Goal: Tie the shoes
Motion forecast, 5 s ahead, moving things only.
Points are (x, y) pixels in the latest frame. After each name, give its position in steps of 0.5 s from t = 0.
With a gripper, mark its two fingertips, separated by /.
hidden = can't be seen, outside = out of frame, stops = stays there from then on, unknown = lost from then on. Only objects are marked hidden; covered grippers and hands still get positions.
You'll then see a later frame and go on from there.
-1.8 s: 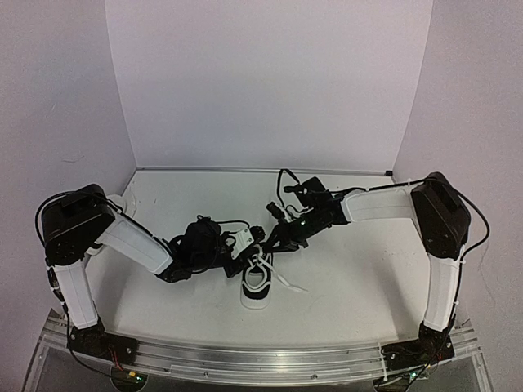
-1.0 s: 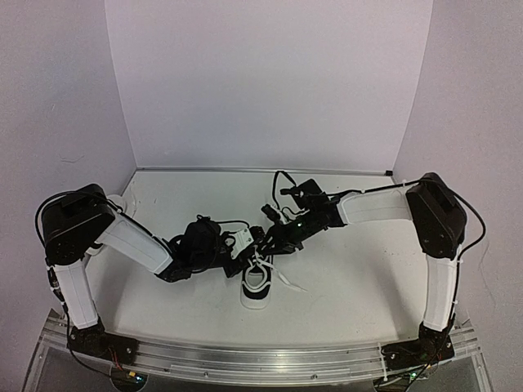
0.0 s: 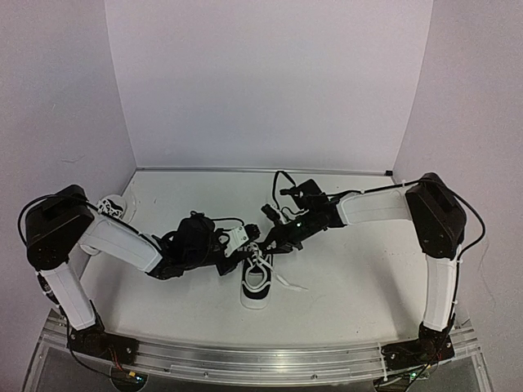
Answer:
black sneaker with white laces: (257, 269) (257, 269) (257, 269) (257, 269) (257, 269) (256, 269) (256, 269) (252, 268) (244, 266) (254, 267) (255, 267)
left gripper: (253, 254)/(249, 245) (237, 249)/(232, 238) (240, 257)/(233, 241) (245, 251)/(240, 240) (241, 247)/(239, 242) (235, 247)/(234, 245) (230, 248)/(229, 246) (224, 248)/(223, 246) (217, 247)/(217, 245) (227, 250)/(227, 248) (232, 247)/(231, 245)
right gripper: (264, 253)/(259, 246) (263, 250)/(260, 246) (263, 251)/(260, 246) (263, 250)/(261, 247) (268, 251)/(267, 249) (276, 255)/(276, 253) (285, 258)/(285, 256) (294, 261)/(293, 259) (303, 266)/(302, 264) (287, 247)/(286, 244) (274, 249)/(274, 246)

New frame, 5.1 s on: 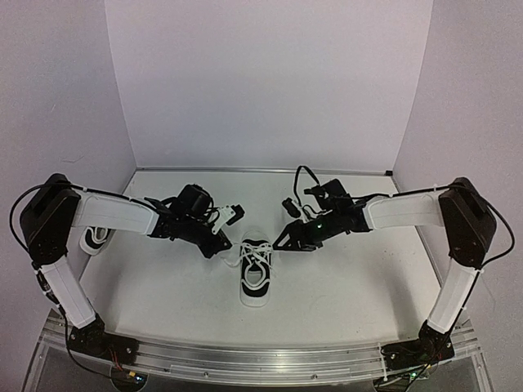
right gripper: (273, 249)/(272, 247) (270, 255)/(270, 252) (268, 251)/(266, 248) (265, 248)/(261, 241) (275, 248)/(273, 245) (273, 238)/(273, 236) (255, 228)/(255, 225) (267, 249)/(266, 247) (283, 253)/(281, 251) (267, 243)/(266, 241) (268, 253)/(264, 248)

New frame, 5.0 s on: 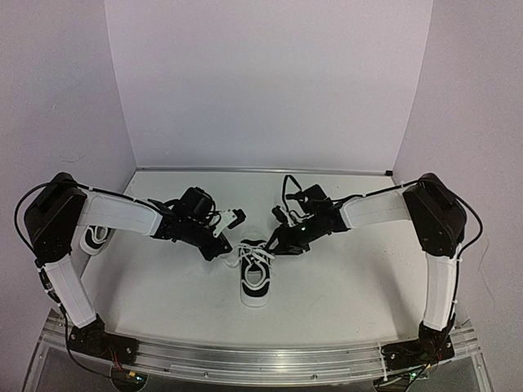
left gripper: (232, 249)/(232, 247) (232, 249)/(232, 247) (230, 249)/(230, 247) (230, 249)/(230, 247) (230, 249)/(230, 247) (230, 249)/(230, 248) (230, 250)/(230, 248) (227, 250)/(227, 248) (230, 248)/(228, 244) (238, 245)/(233, 238) (214, 197)/(216, 191)
right gripper: (268, 254)/(264, 249) (272, 259)/(269, 255) (277, 261)/(277, 259) (277, 259)/(277, 257) (273, 256)/(272, 254) (269, 256)/(268, 253) (270, 262)/(269, 259) (277, 263)/(276, 261) (281, 258)/(279, 255) (280, 244)/(279, 240) (298, 213)/(298, 209)

